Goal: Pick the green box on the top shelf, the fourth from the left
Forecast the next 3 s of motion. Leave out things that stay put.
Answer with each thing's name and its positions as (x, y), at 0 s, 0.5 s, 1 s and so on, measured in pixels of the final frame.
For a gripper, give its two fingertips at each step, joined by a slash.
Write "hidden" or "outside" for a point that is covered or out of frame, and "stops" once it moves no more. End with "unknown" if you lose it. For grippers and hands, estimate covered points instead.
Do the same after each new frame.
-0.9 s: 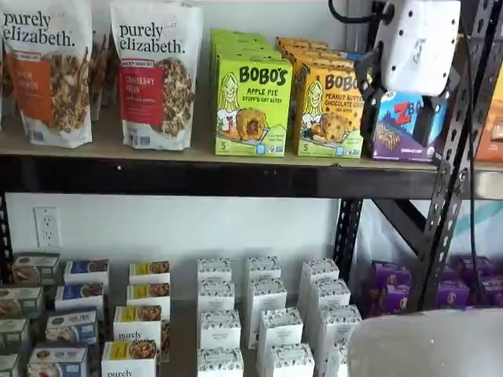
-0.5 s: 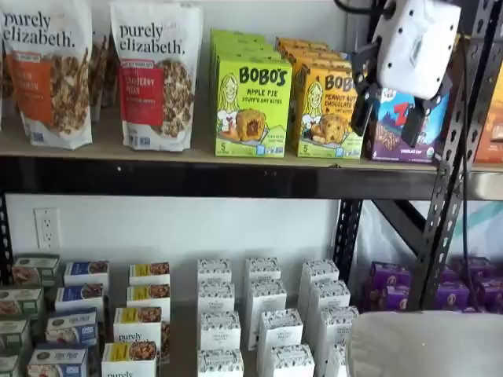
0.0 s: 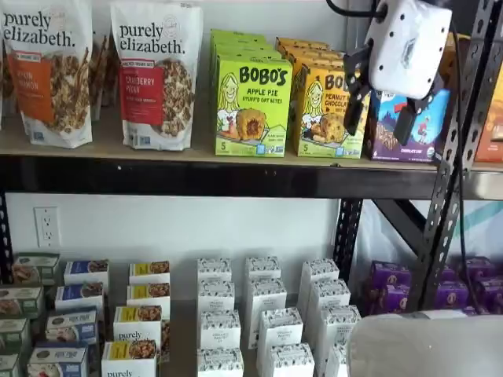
white gripper with black fingers: (351, 133)/(400, 143) (334, 126)/(382, 137) (317, 119)/(364, 130) (301, 113)/(347, 123) (286, 106)/(332, 116) (276, 95)/(321, 106) (270, 90)/(315, 101)

